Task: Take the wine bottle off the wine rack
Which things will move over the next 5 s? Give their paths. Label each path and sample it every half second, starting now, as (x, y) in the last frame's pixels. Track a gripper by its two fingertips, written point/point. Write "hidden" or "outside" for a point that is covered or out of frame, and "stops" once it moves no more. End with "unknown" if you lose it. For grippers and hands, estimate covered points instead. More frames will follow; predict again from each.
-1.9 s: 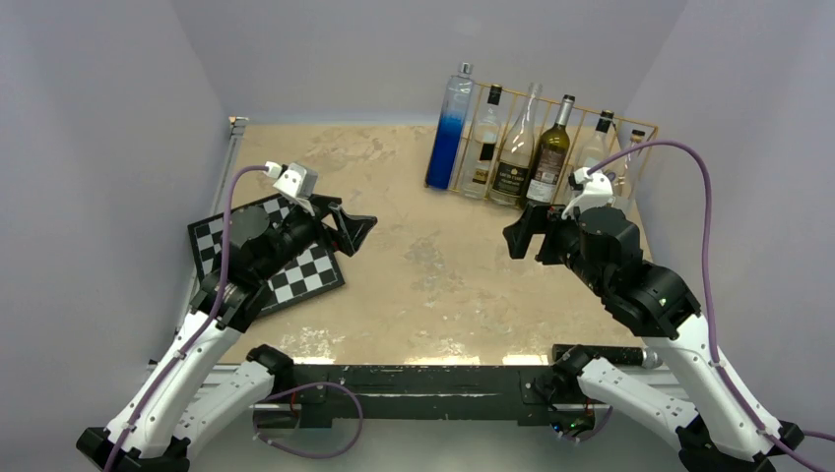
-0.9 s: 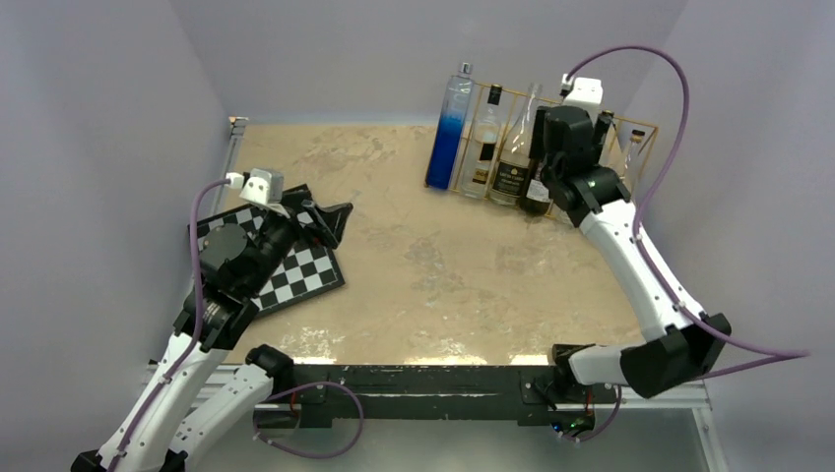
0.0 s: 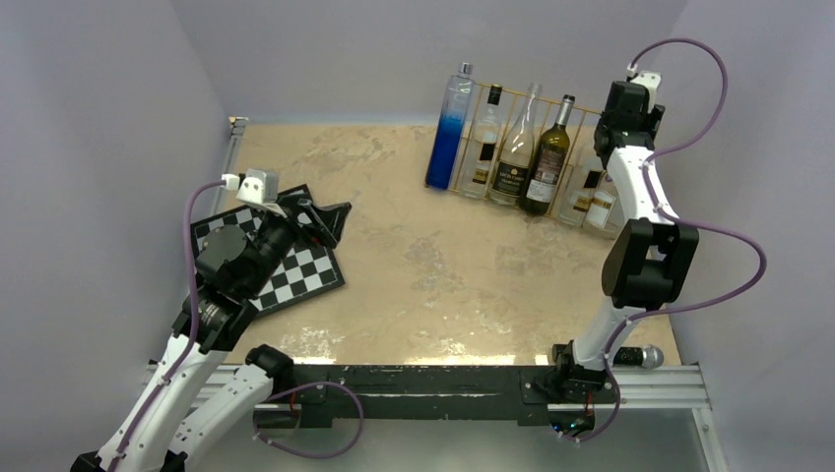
round clear bottle with black cap: (614, 188) (614, 188) (614, 188) (614, 189) (614, 194) (616, 201) (613, 217) (591, 237) (533, 227) (439, 211) (368, 208)
robot's left gripper: (310, 193)/(347, 201) (315, 194)/(351, 203) (317, 195)/(353, 203) (317, 195)/(353, 204) (317, 195)/(353, 204) (318, 195)/(354, 204) (319, 195)/(356, 203) (317, 194)/(354, 202) (315, 194)/(352, 202) (304, 193)/(343, 198) (268, 196)/(310, 192)
robot's right gripper: (621, 134)/(646, 140) (625, 133)/(646, 138) (627, 139)/(646, 143) (629, 143)/(640, 146) (629, 148)/(641, 152) (637, 163)/(649, 168) (635, 186)/(647, 193) (611, 201)/(623, 206) (538, 192)/(550, 192) (441, 177)/(452, 173) (335, 176)/(344, 170)

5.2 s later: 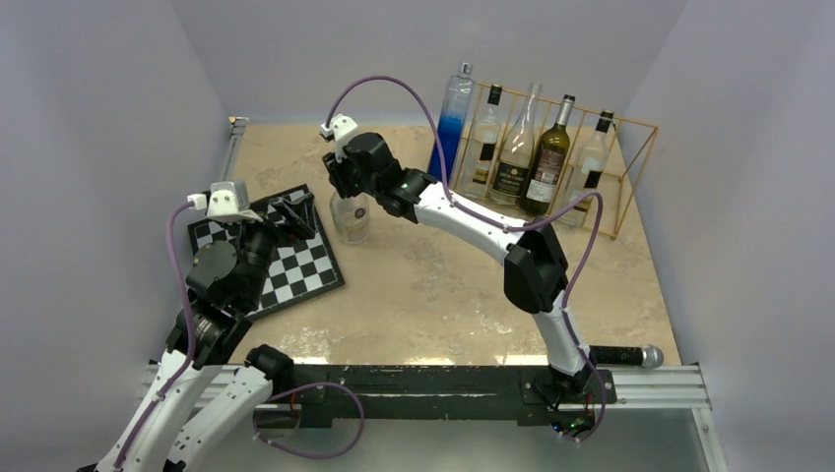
square clear bottle with gold-topped cap: (587, 172) (587, 172) (587, 172) (587, 172) (587, 172) (587, 172) (587, 172) (586, 172) (583, 170) (572, 175) (519, 202)
robot's left gripper: (268, 197)/(309, 192) (269, 198)/(311, 193) (311, 198)/(350, 203) (325, 200)/(361, 210) (328, 201)/(364, 213) (330, 200)/(365, 212) (330, 200)/(365, 212) (330, 200)/(365, 212) (329, 200)/(364, 211) (321, 197)/(358, 207) (289, 194)/(329, 197)
robot's right gripper: (332, 177)/(341, 170) (323, 158)/(351, 141) (453, 101)/(496, 97) (570, 118)/(603, 123) (586, 126)/(612, 133) (589, 119)/(613, 126) (587, 127)/(606, 132) (594, 128)/(604, 130) (595, 126)/(606, 128) (584, 119)/(596, 122) (522, 152)/(534, 151)

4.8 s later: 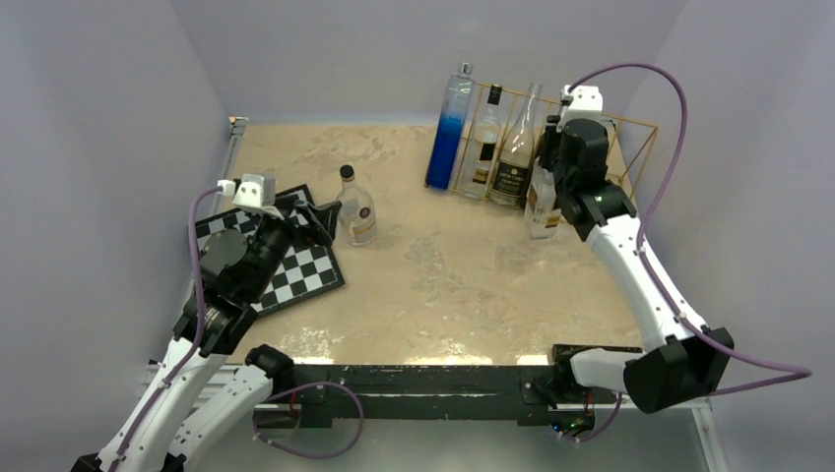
square clear bottle with gold-topped cap: (547, 186) (456, 238) (386, 258) (358, 255) (356, 260) stops
robot's left gripper: (299, 194)/(338, 200) (265, 199)/(306, 195) (235, 205)/(277, 192) (238, 206)/(280, 193) (238, 207)/(280, 193) (238, 207)/(280, 193) (246, 204)/(288, 193) (279, 200)/(321, 200) stops
robot's right gripper: (550, 139)/(562, 139) (437, 197)/(446, 190) (359, 235)/(363, 225) (333, 241)/(336, 230) (332, 245)/(334, 233) (328, 247)/(336, 220) (362, 184)/(387, 161) (499, 132)/(532, 132) (564, 110)/(588, 115) (553, 108)/(572, 112) (557, 115)/(569, 118)

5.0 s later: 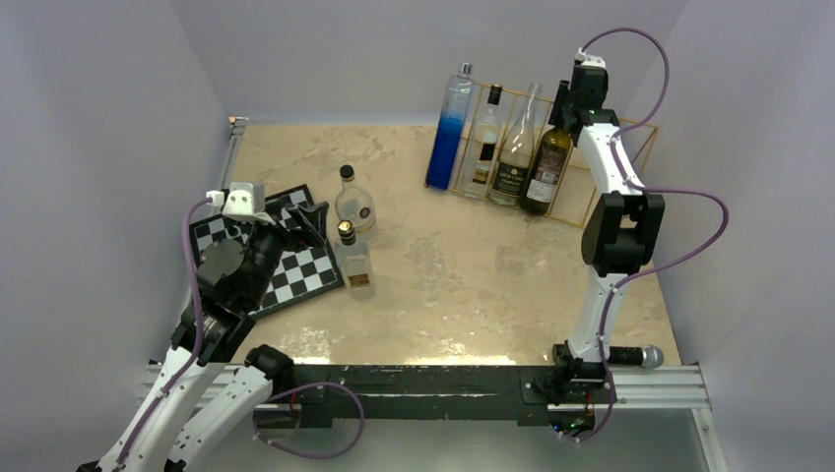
dark green wine bottle: (548, 160) (551, 160) (554, 155) (536, 158) (488, 188) (426, 261) (388, 304) (364, 310) stops
robot's left gripper: (283, 199)/(324, 201) (283, 199)/(325, 200) (281, 199)/(323, 200) (280, 198)/(322, 197) (277, 198)/(319, 197) (266, 198)/(309, 195) (252, 203)/(295, 194) stops
robot's right gripper: (557, 115)/(569, 117) (558, 115)/(568, 117) (563, 116)/(574, 117) (555, 103)/(567, 103) (476, 158)/(486, 152) (417, 244)/(421, 233) (376, 293)/(377, 280) (345, 299)/(346, 286) (340, 293)/(343, 275) (348, 270)/(357, 243) (425, 155)/(450, 144)

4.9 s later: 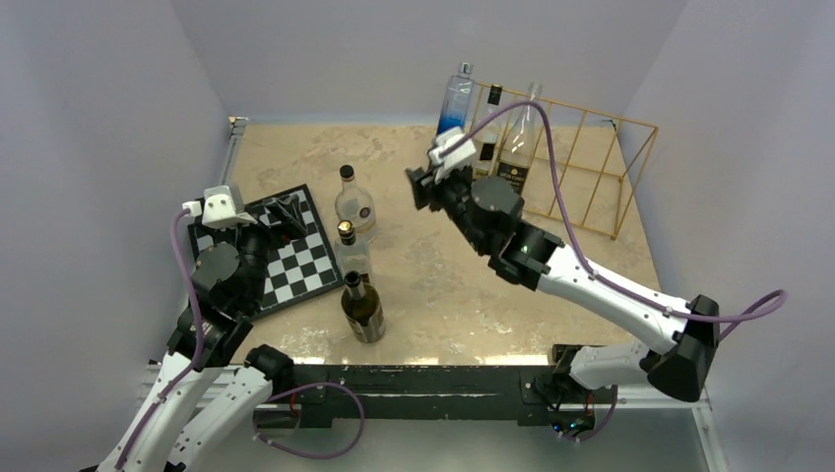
clear wine bottle with black label: (517, 153) (517, 153) (517, 153) (517, 153) (517, 156) (518, 163) (502, 183) (470, 223) (444, 264) (430, 289) (423, 304)
robot's right gripper: (408, 169)/(432, 156) (498, 98)/(525, 97) (512, 102)/(536, 105) (518, 110)/(535, 112) (520, 110)/(533, 112) (521, 122)/(535, 122) (519, 130)/(533, 127) (464, 189)/(473, 180) (424, 245)/(427, 231) (410, 281)/(411, 265) (404, 293)/(405, 273)

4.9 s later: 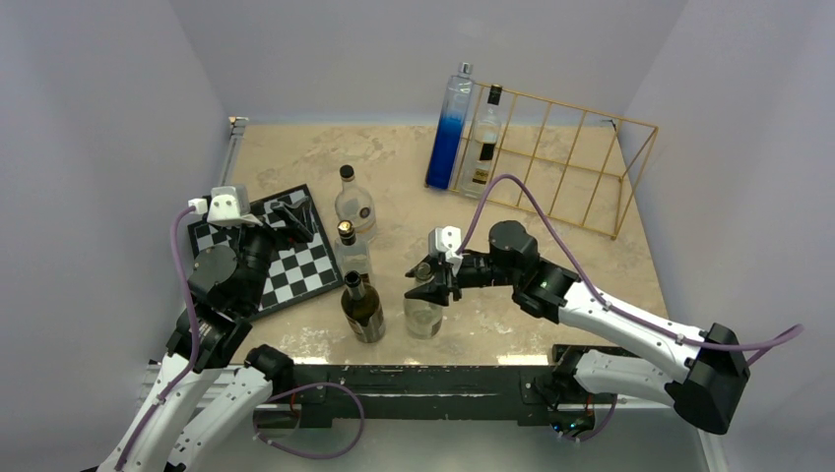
square clear bottle with gold-topped cap: (483, 146) (483, 146) (483, 146) (483, 146) (483, 146) (483, 146) (483, 146) (481, 145) (470, 151) (442, 183) (423, 224)
robot's right gripper: (405, 292)/(405, 276) (403, 288)/(406, 249) (405, 232)/(426, 195) (456, 115)/(490, 111) (479, 96)/(504, 99) (475, 106)/(496, 110) (482, 102)/(491, 104) (479, 103)/(489, 104) (474, 109)/(483, 106) (433, 152)/(439, 144) (413, 206)/(413, 195)

